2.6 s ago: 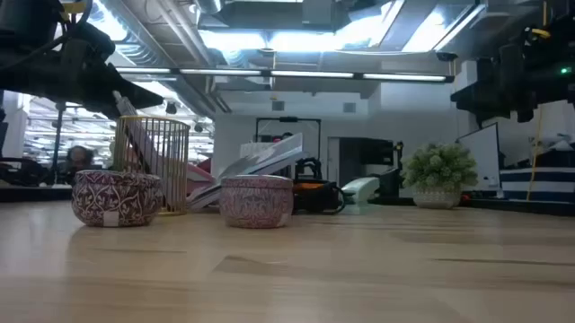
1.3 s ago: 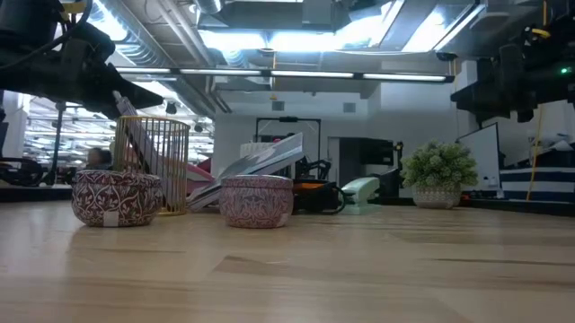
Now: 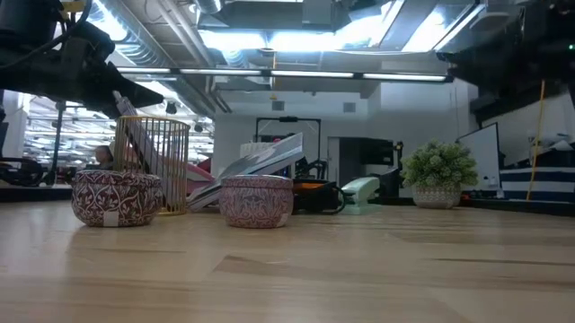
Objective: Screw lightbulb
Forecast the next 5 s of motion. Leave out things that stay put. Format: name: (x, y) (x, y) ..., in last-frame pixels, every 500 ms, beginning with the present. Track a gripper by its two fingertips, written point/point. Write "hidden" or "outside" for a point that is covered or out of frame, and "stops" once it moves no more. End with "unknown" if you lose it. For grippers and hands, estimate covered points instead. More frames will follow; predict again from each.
blue-grey notebook: (248, 171) (248, 171) (247, 171) (247, 171) (248, 159) (261, 144) (284, 147) (305, 147) (312, 137) (331, 117) (351, 98)
chrome lamp base with black cord: (287, 188) (287, 188) (287, 188) (287, 188) (287, 188) (288, 188) (293, 188) (309, 188) (311, 188) (315, 189) (318, 189)
gold wire pen holder: (151, 166) (151, 166) (151, 166) (151, 166) (126, 164) (110, 163) stops
pale pink utility knife: (146, 150) (146, 150) (146, 150) (146, 150) (121, 147) (107, 146) stops
orange and black utility knife: (307, 187) (307, 187) (307, 187) (307, 187) (307, 187) (307, 187) (310, 187) (320, 187) (321, 187) (324, 186) (326, 186)
robot's right gripper: (448, 58)/(447, 70) (402, 77)/(405, 73) (327, 118)/(324, 98) (299, 143)/(293, 123) (292, 138)/(289, 128) (317, 130)/(316, 129) (335, 140)/(334, 139) (357, 121)/(357, 120) (362, 127)/(361, 125) (372, 116)/(371, 115) (392, 90)/(392, 88)

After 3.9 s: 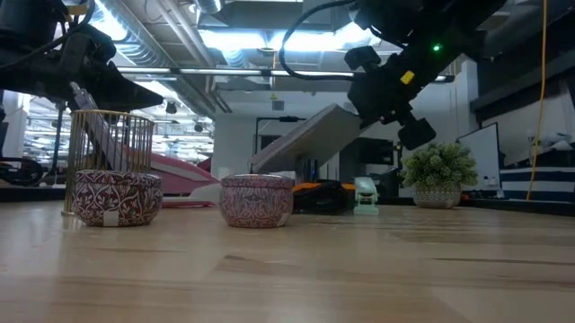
blue-grey notebook: (308, 141) (327, 121) (347, 102) (367, 92) (367, 133) (400, 157) (406, 173) (407, 187) (408, 199) stops
small potted plant: (438, 175) (438, 175) (438, 175) (438, 175) (438, 175) (456, 175) stops
robot's right gripper: (360, 126)/(359, 124) (370, 118)/(369, 116) (386, 95)/(385, 93) (413, 101)/(413, 100) (412, 140)/(412, 139) (440, 151)/(440, 149) (442, 162)/(442, 160) (428, 165)/(427, 160) (395, 160)/(394, 159) (355, 116)/(352, 122) (340, 108)/(336, 111)

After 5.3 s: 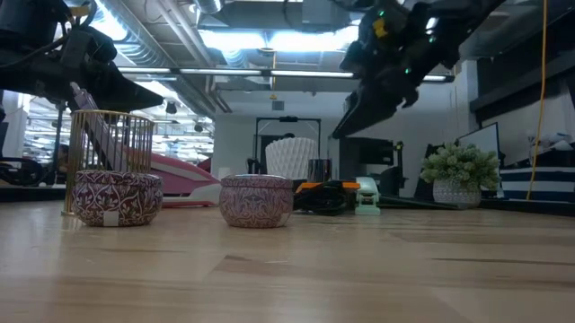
chrome lamp base with black cord: (320, 189) (320, 189) (316, 189) (296, 170) (269, 135) (307, 147) (353, 163) (373, 186) (327, 192) (315, 192) (315, 192)
pink patterned tin: (256, 201) (256, 201) (256, 201) (256, 201) (256, 201) (256, 201) (256, 201) (256, 201) (208, 199) (198, 198) (198, 198)
orange and black utility knife: (327, 186) (327, 186) (321, 185) (309, 168) (295, 145) (312, 185) (322, 210) hidden hidden hidden hidden
robot's left gripper: (162, 102)/(162, 102) (162, 104)/(162, 104) (162, 104)/(162, 104) (162, 104)/(162, 104) (162, 104)/(162, 104) (162, 104)/(162, 104) (162, 104)/(162, 104) (162, 104)/(162, 104) (162, 104)/(162, 104) (162, 104)/(162, 104) (160, 28)/(160, 27)
robot's right gripper: (336, 135)/(332, 136) (322, 167)/(319, 165) (318, 169)/(318, 168) (297, 139)/(297, 139) (273, 85)/(273, 85) (295, 101)/(295, 101) (348, 108)/(348, 108) (357, 121)/(357, 121) (323, 150)/(322, 150) (319, 155)/(317, 155) (296, 118)/(291, 123)

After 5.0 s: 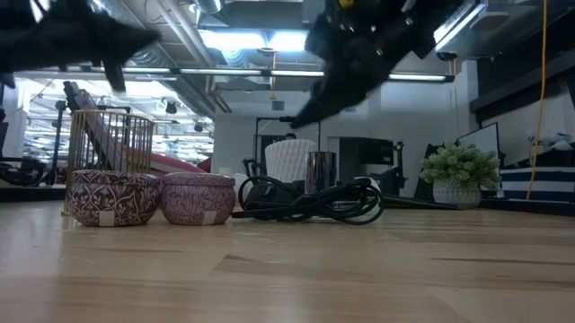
white light bulb: (239, 188) (239, 188) (239, 188) (239, 188) (239, 188) (239, 188) (241, 188) (248, 186) (255, 168) (263, 123) (277, 67)
robot's left gripper: (160, 28)/(160, 27) (184, 16)/(184, 16) (263, 78)/(264, 77) (253, 127)/(263, 119) (217, 158)/(230, 151) (227, 197)/(240, 190) (237, 200)/(251, 193) (238, 198)/(248, 194) (247, 187)/(256, 181) (254, 129)/(262, 120) (268, 98)/(275, 86)
robot's right gripper: (296, 118)/(291, 123) (310, 89)/(304, 86) (379, 104)/(374, 100) (396, 109)/(393, 107) (398, 112)/(398, 114) (393, 110)/(392, 113) (393, 110)/(392, 113) (392, 108)/(391, 112) (393, 109)/(392, 113) (397, 109)/(395, 113) (386, 76)/(378, 90)

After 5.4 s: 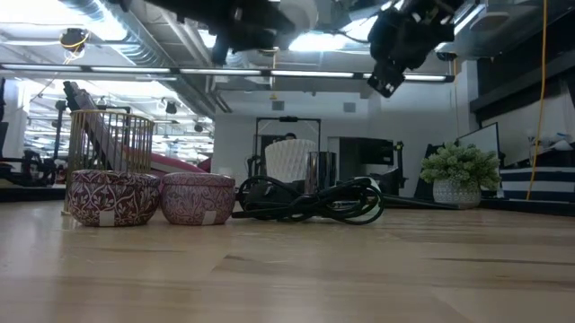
chrome lamp base with black cord: (315, 192) (315, 192) (315, 192) (315, 192) (315, 192) (315, 192) (315, 192) (315, 192) (315, 192) (308, 192) (297, 191)
white light bulb: (295, 20) (323, 38) (331, 64) (326, 78) (324, 90) (313, 88) (325, 76) (338, 65) (359, 86) (353, 105) (327, 111)
robot's left gripper: (288, 40)/(294, 27) (323, 68)/(332, 58) (333, 85)/(336, 76) (328, 105)/(323, 97) (322, 123)/(317, 115) (313, 111)/(307, 104) (325, 102)/(321, 95) (337, 96)/(335, 88) (369, 111)/(370, 103) (338, 130)/(338, 122) (330, 131)/(331, 124)
robot's right gripper: (391, 58)/(378, 77) (387, 71)/(375, 90) (387, 71)/(375, 90) (364, 64)/(354, 81) (363, 74)/(351, 91) (410, 39)/(403, 56) (401, 37)/(395, 57) (379, 74)/(378, 90) (378, 76)/(377, 93) (379, 83)/(378, 99) (379, 85)/(378, 101)

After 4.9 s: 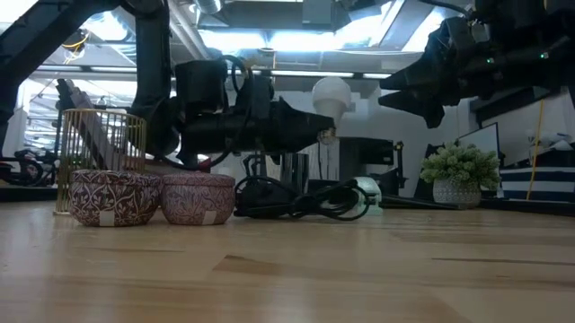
white light bulb: (331, 107) (314, 127) (301, 106) (299, 108) (297, 111) (296, 118) (296, 128) (295, 128) stops
robot's left gripper: (331, 131)/(331, 123) (310, 151)/(311, 145) (303, 124)/(302, 117) (283, 119)/(279, 112) (296, 124)/(293, 119) (293, 144)/(291, 140) (292, 152)/(290, 148) stops
robot's right gripper: (379, 85)/(378, 101) (379, 85)/(378, 101) (379, 85)/(378, 101) (377, 87)/(378, 102) (337, 98)/(342, 109) (321, 89)/(326, 99) (311, 96)/(316, 107) (288, 94)/(295, 103) (287, 80)/(293, 89) (304, 86)/(309, 94) (293, 101)/(299, 107)

